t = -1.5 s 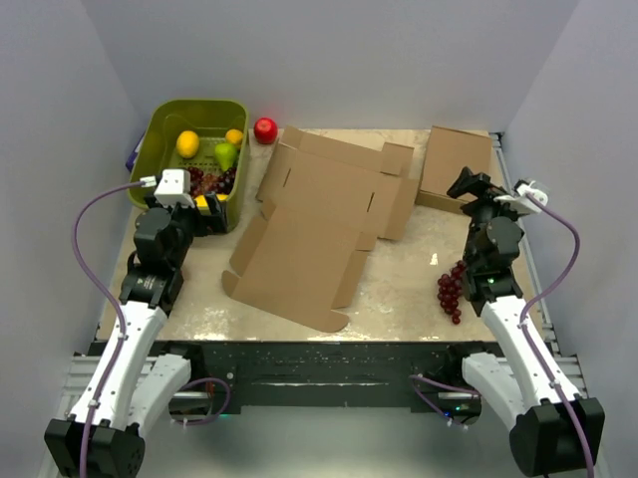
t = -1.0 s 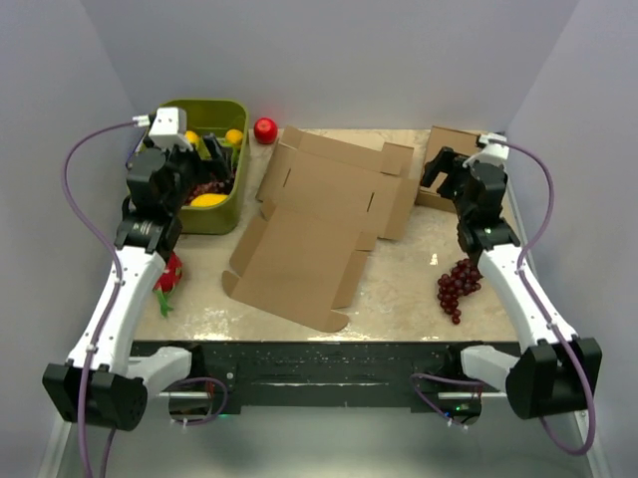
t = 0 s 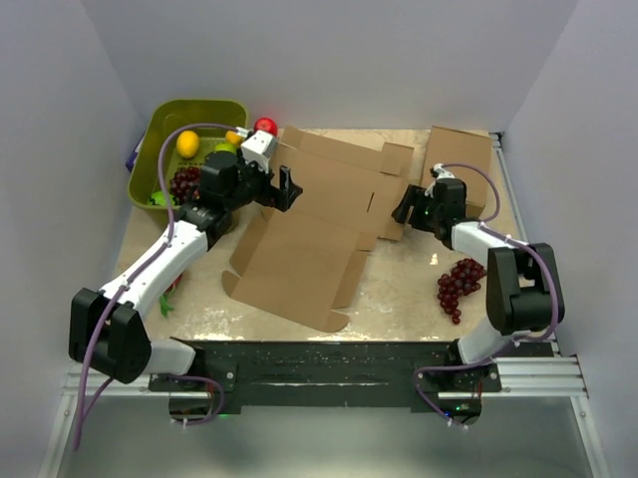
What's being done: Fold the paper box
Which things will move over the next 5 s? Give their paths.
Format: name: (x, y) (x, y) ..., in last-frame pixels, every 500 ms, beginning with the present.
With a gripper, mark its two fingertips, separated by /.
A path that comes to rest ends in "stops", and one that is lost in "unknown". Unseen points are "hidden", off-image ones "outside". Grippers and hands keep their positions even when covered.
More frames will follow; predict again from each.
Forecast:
brown cardboard box blank: (319, 225) (326, 210) (333, 195) (326, 188) (316, 189) (322, 198) (327, 207) (344, 222) (358, 240) (360, 252) (362, 258)
robot's left gripper: (274, 175)/(300, 189) (268, 173)/(297, 187) (251, 162)/(280, 174) (241, 156)/(267, 169) (193, 145)/(229, 154) (201, 153)/(222, 158) (236, 166)/(236, 166) (263, 183)/(263, 183) (277, 193)/(277, 193) (282, 201)/(282, 201) (286, 206)/(286, 206)
robot's right gripper: (393, 213)/(414, 219) (400, 202)/(400, 203) (415, 179)/(415, 179) (407, 173)/(408, 173) (410, 174)/(410, 174) (409, 175)/(409, 174) (413, 170)/(438, 163) (428, 166)/(456, 174) (414, 155)/(426, 171) (401, 166)/(400, 192) (404, 174)/(398, 204)

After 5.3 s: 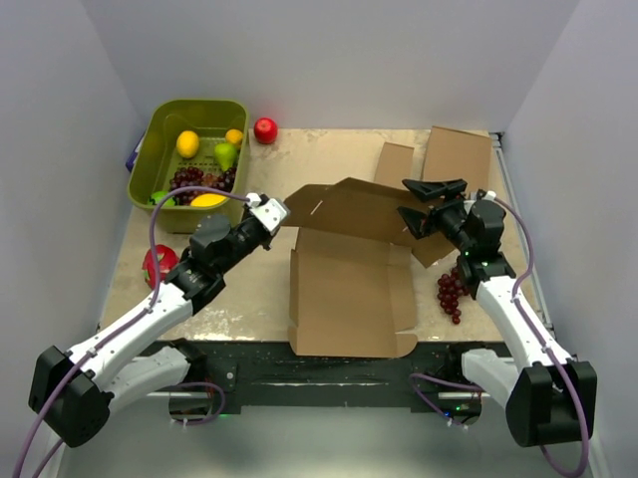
brown cardboard box blank: (363, 263) (363, 267) (380, 270) (388, 272) stops
robot's left gripper: (288, 208)/(288, 208) (293, 211)/(293, 211) (289, 205)/(304, 218) (319, 238)/(332, 249) (345, 285)/(350, 290) (332, 305)/(335, 307) (335, 273)/(350, 282) (322, 212)/(332, 215) (325, 218)/(329, 220) (338, 219)/(341, 220) (344, 216)/(347, 217)
robot's right gripper: (405, 181)/(400, 207) (407, 201)/(405, 207) (406, 207)/(406, 208) (404, 204)/(404, 204) (405, 205)/(405, 205) (406, 206)/(406, 207) stops

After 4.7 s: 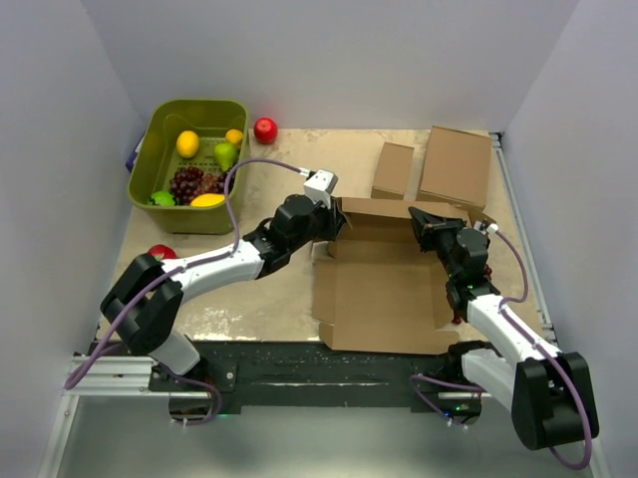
robot's left gripper: (343, 216)/(346, 217) (337, 222)/(342, 224) (322, 227)/(327, 228) (320, 238)/(324, 239) (335, 244)/(339, 245) (345, 246)/(348, 247) (339, 233)/(353, 239) (311, 238)/(328, 245) (294, 241)/(315, 246) (322, 236)/(322, 236) (333, 230)/(336, 231)

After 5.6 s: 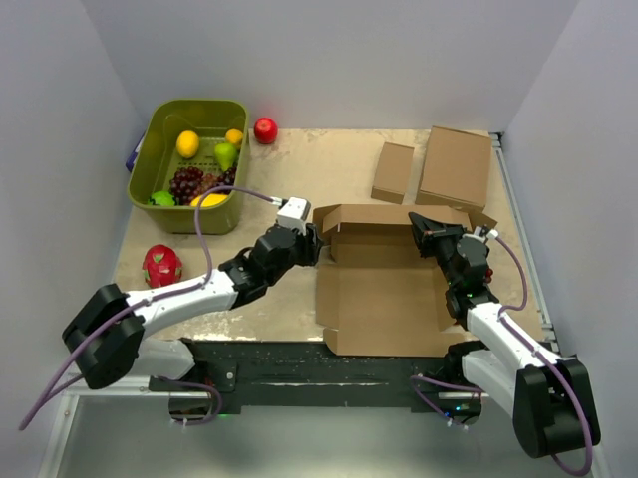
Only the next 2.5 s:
robot's left gripper: (308, 237)/(322, 240) (319, 234)/(319, 234) (325, 234)/(325, 234) (326, 232)/(326, 232) (324, 226)/(324, 226) (320, 223)/(320, 223)
robot's right gripper: (411, 215)/(411, 215) (416, 212)/(416, 213) (420, 212)/(420, 212) (422, 212)/(422, 217) (414, 212)/(424, 227) (392, 225)/(397, 226)

